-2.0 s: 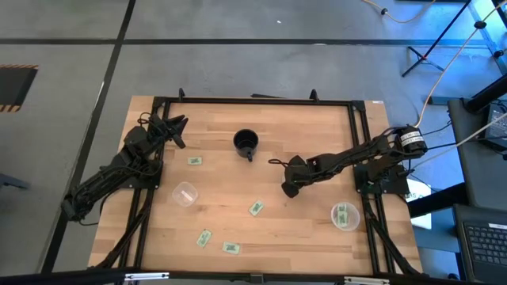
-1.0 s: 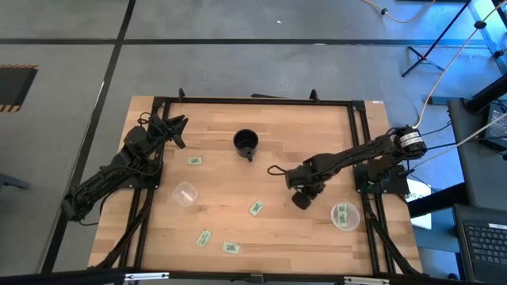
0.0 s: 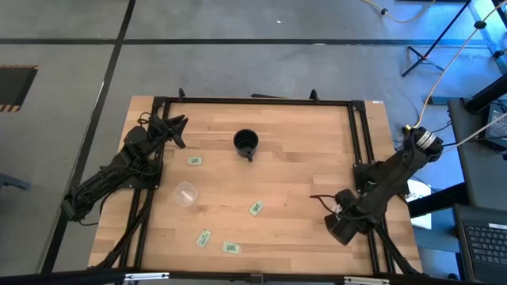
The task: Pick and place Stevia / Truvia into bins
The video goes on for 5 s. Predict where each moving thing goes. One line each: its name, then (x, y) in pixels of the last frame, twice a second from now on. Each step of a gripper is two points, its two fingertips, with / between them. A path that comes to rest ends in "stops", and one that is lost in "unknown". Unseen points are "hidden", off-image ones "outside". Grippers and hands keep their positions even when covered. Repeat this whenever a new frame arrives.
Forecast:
robot's left gripper: (184, 116)/(187, 119) (184, 116)/(187, 119) (184, 116)/(187, 119) (184, 116)/(187, 119) (184, 116)/(187, 119) (194, 128)/(195, 132) (200, 141)/(202, 145) (206, 147)/(207, 153) (202, 154)/(202, 160) (200, 156)/(200, 161) (199, 158)/(199, 164)
robot's right gripper: (349, 219)/(351, 218) (348, 218)/(351, 217) (347, 214)/(355, 211) (319, 187)/(326, 182) (285, 181)/(288, 173) (284, 167)/(285, 158) stops

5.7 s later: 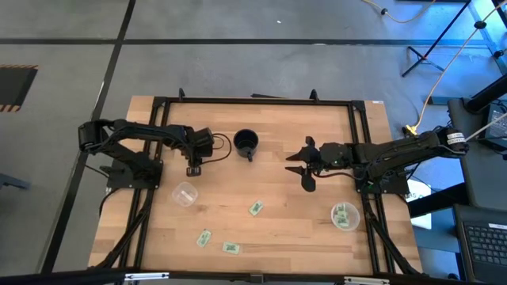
robot's left gripper: (199, 162)/(199, 164) (198, 161)/(198, 161) (202, 159)/(202, 159) (207, 161)/(207, 161) (210, 178)/(210, 178) (193, 192)/(193, 192) (187, 189)/(187, 190) (188, 189)/(188, 189) (187, 187)/(188, 190) (209, 182)/(208, 186) (217, 199)/(214, 207)

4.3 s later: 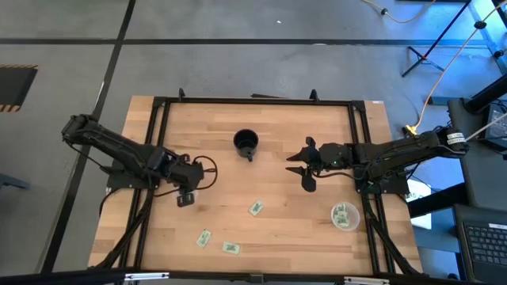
robot's left gripper: (196, 184)/(196, 187) (219, 189)/(217, 196) (214, 216)/(210, 222) (210, 231)/(206, 237) (210, 230)/(206, 235) (209, 230)/(206, 233) (208, 230)/(206, 233) (204, 228)/(204, 229) (203, 222)/(202, 222) (189, 190)/(189, 191) (183, 190)/(183, 191)

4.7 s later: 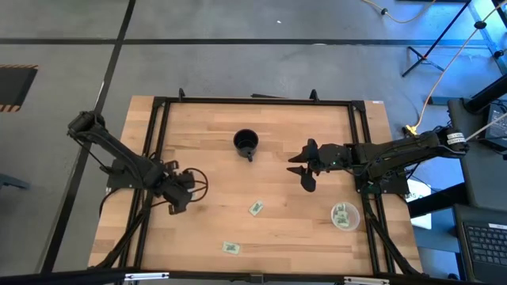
robot's left gripper: (184, 189)/(184, 190) (185, 191)/(185, 192) (187, 186)/(188, 189) (204, 188)/(204, 193) (233, 221)/(231, 228) (232, 237)/(229, 246) (233, 242)/(230, 252) (233, 242)/(230, 251) (233, 244)/(230, 252) (232, 244)/(230, 249) (230, 239)/(229, 241)

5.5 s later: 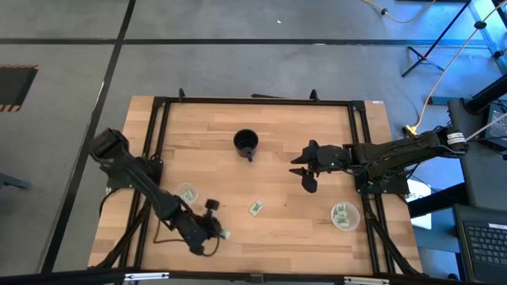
green sweetener packet: (223, 234) (205, 216) (188, 198) (185, 194) hidden hidden (185, 196) stops
robot's left gripper: (223, 229)/(223, 230) (191, 193)/(191, 194) (182, 192)/(183, 193) (180, 192)/(183, 196) (188, 185)/(191, 191) (232, 187)/(233, 195) (254, 205)/(251, 215) stops
robot's right gripper: (289, 171)/(291, 163) (289, 171)/(291, 163) (289, 171)/(291, 163) (289, 171)/(290, 163) (289, 171)/(290, 163) (289, 171)/(290, 163) (289, 171)/(290, 163) (289, 171)/(291, 163) (280, 188)/(280, 180) (269, 200)/(267, 192) (265, 207)/(263, 199)

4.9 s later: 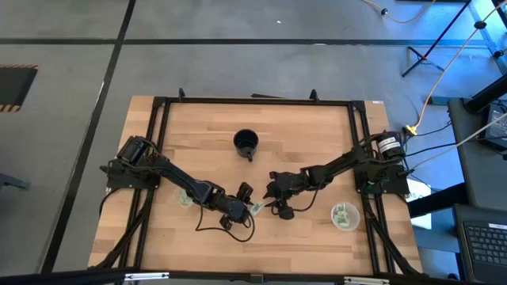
green sweetener packet: (256, 208) (255, 209) (254, 209) (254, 209) (254, 209) (254, 210) (256, 210) (257, 209) (259, 209) (285, 203) (316, 196)
robot's left gripper: (254, 204)/(249, 212) (255, 205)/(250, 213) (255, 205)/(250, 213) (255, 204)/(250, 212) (254, 204)/(250, 211) (254, 204)/(250, 211) (254, 204)/(250, 211) (254, 204)/(250, 211) (252, 202)/(249, 209) (235, 177)/(235, 186) (214, 156)/(215, 163)
robot's right gripper: (265, 206)/(263, 199) (264, 207)/(262, 199) (261, 209)/(259, 201) (259, 212)/(257, 205) (259, 216)/(257, 209) (258, 216)/(256, 209) (257, 215)/(255, 208) (257, 211)/(256, 210) (258, 211)/(258, 211) (278, 194)/(278, 194) (324, 194)/(324, 194)

